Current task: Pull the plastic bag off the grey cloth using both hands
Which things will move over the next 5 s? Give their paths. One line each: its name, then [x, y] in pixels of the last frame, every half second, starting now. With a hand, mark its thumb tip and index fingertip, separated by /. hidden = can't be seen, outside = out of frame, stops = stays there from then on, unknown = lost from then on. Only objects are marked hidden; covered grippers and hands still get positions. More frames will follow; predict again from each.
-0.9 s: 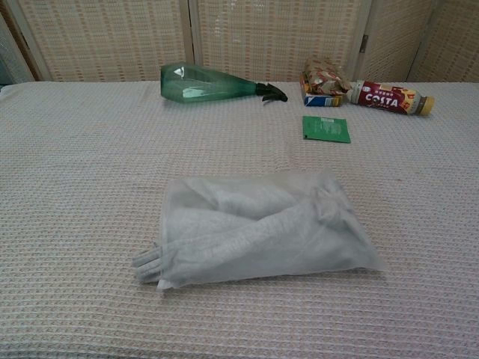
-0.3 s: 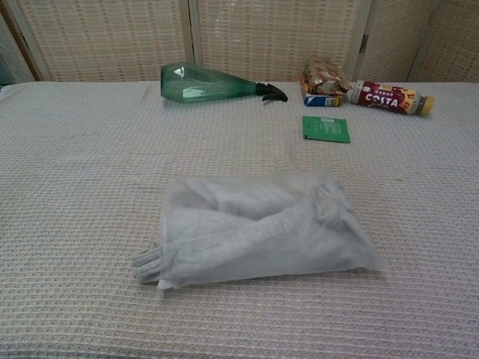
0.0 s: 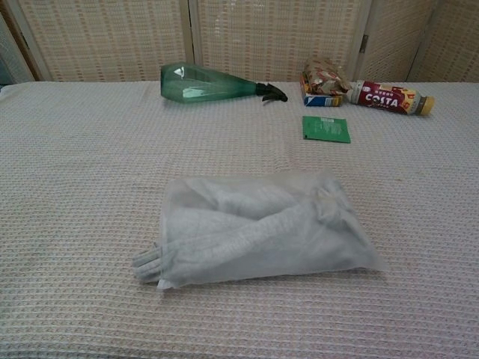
left robot hand: outside [72, 289]/[80, 252] [130, 286]/[142, 247] [144, 273]/[146, 246] [151, 265]/[148, 250] [156, 265]/[153, 251] [161, 265]/[158, 251] [160, 256]/[157, 243] [160, 251]/[158, 238] [159, 248]/[157, 235] [156, 242]/[153, 230]
right robot hand: outside outside outside outside outside [478, 236]/[471, 209] [445, 256]/[454, 233] [404, 260]/[410, 235] [378, 261]/[381, 236] [367, 256]/[372, 239] [365, 244]/[373, 240]

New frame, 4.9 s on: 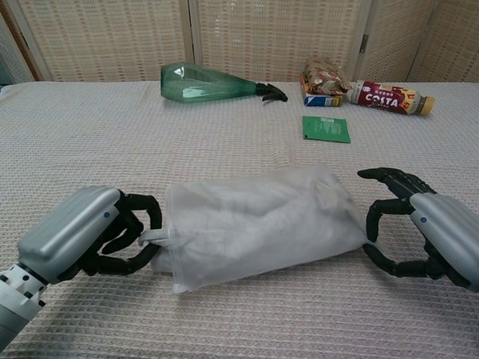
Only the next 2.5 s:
grey cloth: [256, 226] [253, 224] [213, 226] [186, 232] [181, 240] [181, 240]
translucent plastic bag: [263, 225] [267, 222] [335, 210] [387, 207] [406, 220] [408, 230]
left robot hand: [157, 244]/[155, 232] [149, 236]/[147, 224] [78, 210]/[75, 199] [41, 212]/[26, 200] [51, 238]/[18, 224] outside

